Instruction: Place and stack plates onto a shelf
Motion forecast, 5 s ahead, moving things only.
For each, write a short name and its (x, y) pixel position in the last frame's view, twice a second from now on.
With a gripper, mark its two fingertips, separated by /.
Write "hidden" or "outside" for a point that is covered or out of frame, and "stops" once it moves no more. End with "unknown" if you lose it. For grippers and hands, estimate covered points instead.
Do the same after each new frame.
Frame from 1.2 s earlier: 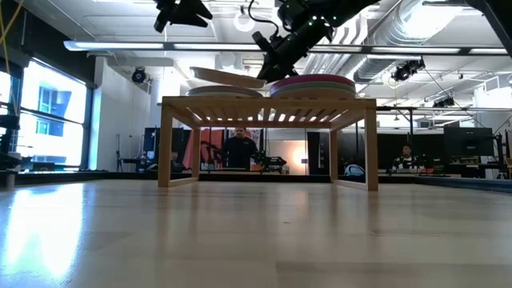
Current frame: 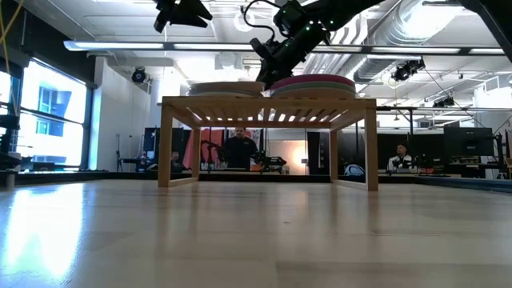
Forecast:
robot's left gripper: (207, 25)/(211, 19) (207, 26)/(211, 20) (206, 27)/(210, 22) (206, 27)/(210, 22) (206, 27)/(210, 22) (202, 31)/(204, 24) outside outside (113, 3)/outside (97, 15)/(84, 2) (103, 52)/(90, 42)
robot's right gripper: (252, 90)/(253, 91) (250, 81)/(255, 85) (237, 70)/(242, 77) (241, 78)/(247, 84) (241, 79)/(246, 84) (250, 40)/(254, 46) outside/(262, 3) outside outside outside outside

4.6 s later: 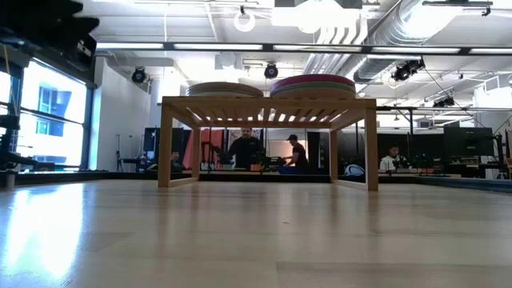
robot's left gripper: (97, 19)/(83, 7) (104, 53)/(91, 43) (104, 55)/(91, 44) (105, 55)/(93, 45) (105, 55)/(93, 45) (106, 55)/(94, 46) (112, 57)/(101, 48) stops
robot's right gripper: outside outside outside outside outside (410, 2)/(406, 13) (405, 26)/(398, 37) (401, 56)/(395, 65) (404, 79)/(398, 88) (406, 91)/(402, 102) (406, 91)/(402, 102)

